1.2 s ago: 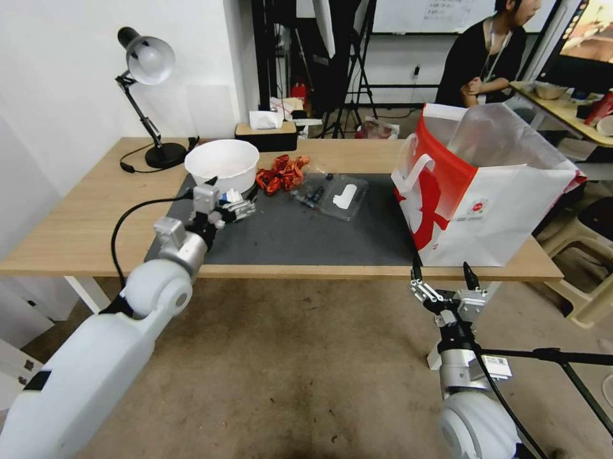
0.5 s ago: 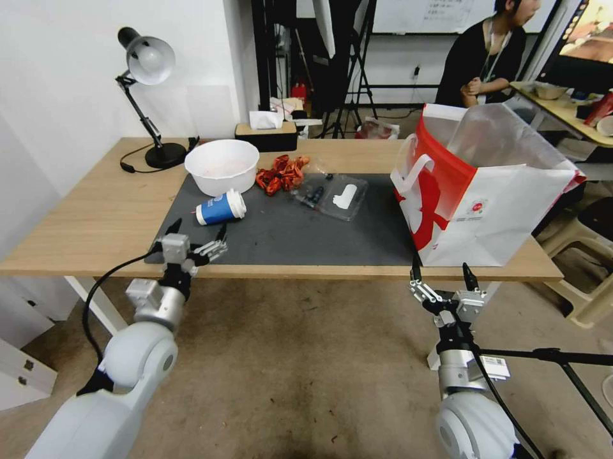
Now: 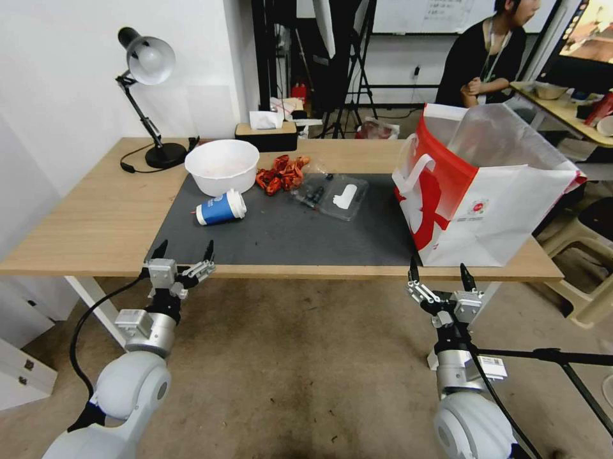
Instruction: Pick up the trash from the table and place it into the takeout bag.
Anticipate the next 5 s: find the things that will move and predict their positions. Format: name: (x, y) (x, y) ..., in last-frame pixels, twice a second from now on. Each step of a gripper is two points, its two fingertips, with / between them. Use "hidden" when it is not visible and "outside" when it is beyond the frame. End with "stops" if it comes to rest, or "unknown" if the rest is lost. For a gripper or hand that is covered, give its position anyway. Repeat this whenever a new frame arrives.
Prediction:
blue paper cup with white lid: (221, 208) (221, 208) (221, 208) (222, 207) (224, 207) (226, 202) (230, 198) (285, 163) (360, 121) (447, 96) (466, 116)
robot's left gripper: (168, 243)/(212, 244) (171, 227)/(214, 232) (183, 201)/(219, 212) (197, 199)/(224, 216) (210, 200)/(231, 220) (210, 199)/(225, 213) (218, 203)/(221, 207) (266, 166)/(267, 168) (344, 125)/(345, 127) (443, 99)/(443, 101) (491, 116)/(492, 118)

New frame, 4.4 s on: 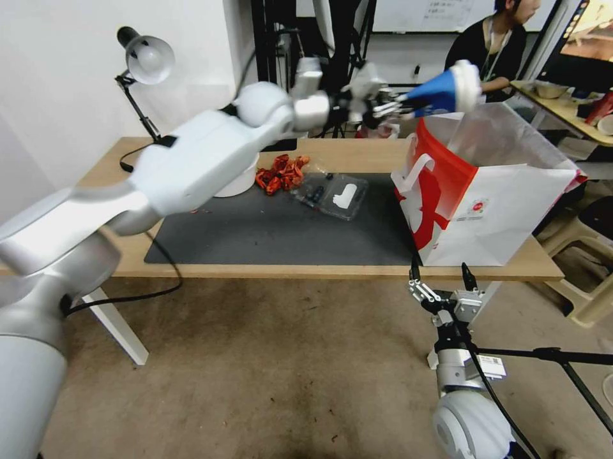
blue paper cup with white lid: (443, 92) (463, 112) (482, 131) (497, 147) hidden hidden hidden hidden hidden hidden hidden
robot's left gripper: (429, 100)/(430, 102) (484, 112)/(485, 114) (488, 113)/(494, 125) (448, 89)/(468, 122) (354, 87)/(385, 110) (271, 107)/(305, 121) (215, 152)/(252, 161) (189, 179)/(228, 186) (171, 214)/(212, 219) (165, 236)/(207, 241) (160, 250)/(203, 253)

